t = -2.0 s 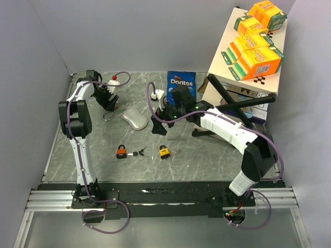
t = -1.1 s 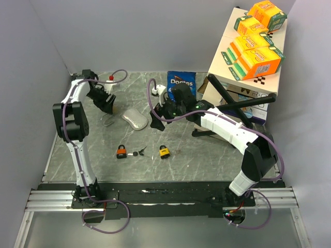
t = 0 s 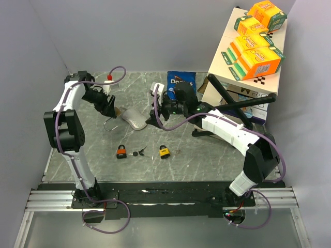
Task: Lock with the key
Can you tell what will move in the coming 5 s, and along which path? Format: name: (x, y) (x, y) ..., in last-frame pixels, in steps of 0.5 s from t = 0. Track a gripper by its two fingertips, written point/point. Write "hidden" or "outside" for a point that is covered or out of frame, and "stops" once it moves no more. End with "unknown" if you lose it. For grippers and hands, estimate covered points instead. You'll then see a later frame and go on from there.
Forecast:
large brass padlock: (113, 118) (117, 122) (130, 132) (133, 136) (135, 138) (134, 136) (135, 124) (133, 116) (132, 114) (132, 115) (133, 117)
small silver key: (123, 109) (126, 112) (140, 125) hidden hidden hidden hidden hidden hidden hidden hidden
robot's left gripper: (112, 112)/(117, 117) (116, 116)/(120, 122) (131, 127)/(132, 134) (136, 131)/(137, 138) (137, 132)/(138, 140) (135, 130)/(136, 137) (115, 107)/(119, 115) (118, 117)/(121, 123) (122, 119)/(123, 124) (123, 121)/(124, 124) (123, 122)/(124, 126)
robot's right gripper: (146, 121)/(152, 105) (143, 126)/(143, 107) (141, 133)/(134, 115) (140, 135)/(135, 127) (139, 136)/(137, 133) (138, 134)/(136, 131) (141, 125)/(141, 122) (136, 117)/(137, 115) (135, 116)/(136, 115) (135, 117)/(135, 116) (136, 119)/(136, 118)

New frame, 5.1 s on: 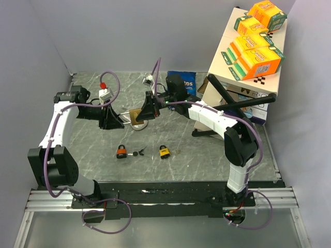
large brass padlock: (133, 117) (133, 117) (132, 115) (132, 114) (133, 110) (145, 115) (158, 128) (158, 130) (157, 131) (155, 133) (155, 135)
robot's left gripper: (124, 123)/(125, 126) (127, 124)/(127, 126) (127, 124)/(127, 125) (123, 111)/(125, 123) (104, 82)/(114, 96) (129, 98)/(132, 114) (139, 126)/(140, 142) (148, 131)/(148, 136) (149, 135)/(149, 138) (147, 139)/(147, 140) (146, 140)/(146, 141)
robot's right gripper: (136, 119)/(136, 118) (135, 118)/(135, 117) (135, 117)/(134, 116) (135, 116)/(135, 114) (137, 111)/(137, 109) (151, 117)/(151, 113) (163, 131)/(163, 127) (163, 131)/(163, 127) (161, 134)/(161, 130) (161, 140)/(160, 123) (167, 147)/(165, 131)

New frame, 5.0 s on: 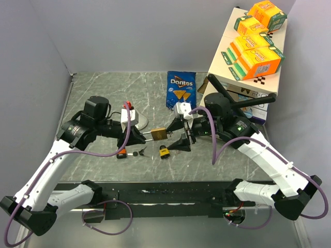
robot's left gripper: (146, 140)/(146, 141) (146, 141)/(146, 142) (146, 142)/(146, 143) (148, 143)/(148, 144) (149, 143)/(149, 144) (147, 141)/(147, 142) (148, 139)/(148, 140) (152, 139)/(152, 140) (155, 139)/(155, 140) (147, 137)/(148, 138) (145, 137)/(145, 138)
robot's right gripper: (167, 147)/(165, 131) (163, 144)/(162, 133) (161, 139)/(160, 135) (161, 138)/(160, 135) (160, 138)/(159, 135) (161, 137)/(161, 134) (161, 137)/(161, 133) (160, 137)/(160, 133) (161, 136)/(160, 133) (161, 141)/(160, 131) (157, 144)/(154, 133)

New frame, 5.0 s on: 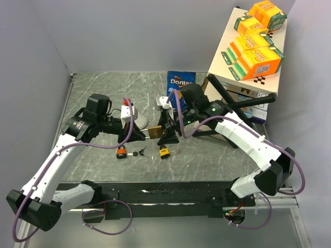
large brass padlock: (151, 133) (148, 123) (141, 106) (127, 103) (120, 104) stops
small silver key: (164, 131) hidden hidden hidden hidden hidden hidden hidden (127, 109) stops
robot's left gripper: (145, 137)/(145, 138) (137, 115)/(142, 129) (123, 105)/(128, 100) (122, 107)/(126, 96) (123, 106)/(125, 96) (122, 106)/(124, 96) (122, 106)/(124, 97) (118, 106)/(120, 97) stops
robot's right gripper: (157, 144)/(154, 133) (152, 135)/(152, 131) (140, 109)/(141, 106) (129, 109)/(131, 106) (121, 109)/(123, 106) (121, 107)/(123, 105) (121, 107)/(123, 105) (124, 110)/(132, 100) (127, 111)/(131, 104) (124, 109)/(127, 105) (126, 109)/(126, 109)

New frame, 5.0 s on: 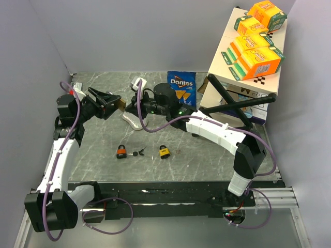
large brass padlock: (118, 103) (114, 100) (105, 101) (94, 111) (85, 123) (83, 131) (80, 133) (77, 137) (77, 146) (79, 157) (82, 157)
small silver key: (126, 109) (126, 108) (121, 115) (110, 128) (104, 146) hidden hidden hidden (97, 159) stops
robot's left gripper: (118, 105)/(120, 96) (117, 103)/(119, 94) (103, 96)/(105, 87) (92, 113)/(96, 103) (83, 126)/(91, 117) (80, 134)/(90, 125) (76, 140)/(87, 131) (68, 132)/(80, 125) (72, 150)/(85, 147) (75, 158)/(87, 157) (76, 159)/(89, 158)
robot's right gripper: (125, 109)/(126, 109) (127, 108)/(127, 108) (132, 116)/(132, 116) (113, 128)/(113, 128) (106, 147)/(106, 147) (105, 152)/(105, 152) (99, 153)/(100, 153) (97, 154)/(101, 152) (95, 155)/(102, 152) (99, 152)/(107, 147) (101, 144)/(110, 137)

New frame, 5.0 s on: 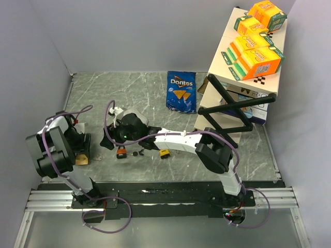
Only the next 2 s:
large brass padlock: (82, 157) (84, 154) (85, 152) (87, 148) (87, 148)
robot's left gripper: (76, 159)/(89, 158) (79, 157)/(91, 155) (79, 155)/(92, 153) (78, 146)/(94, 144) (73, 112)/(90, 111)
robot's right gripper: (101, 144)/(110, 137) (104, 142)/(113, 136) (106, 140)/(115, 133) (106, 139)/(116, 133) (110, 124)/(122, 114)

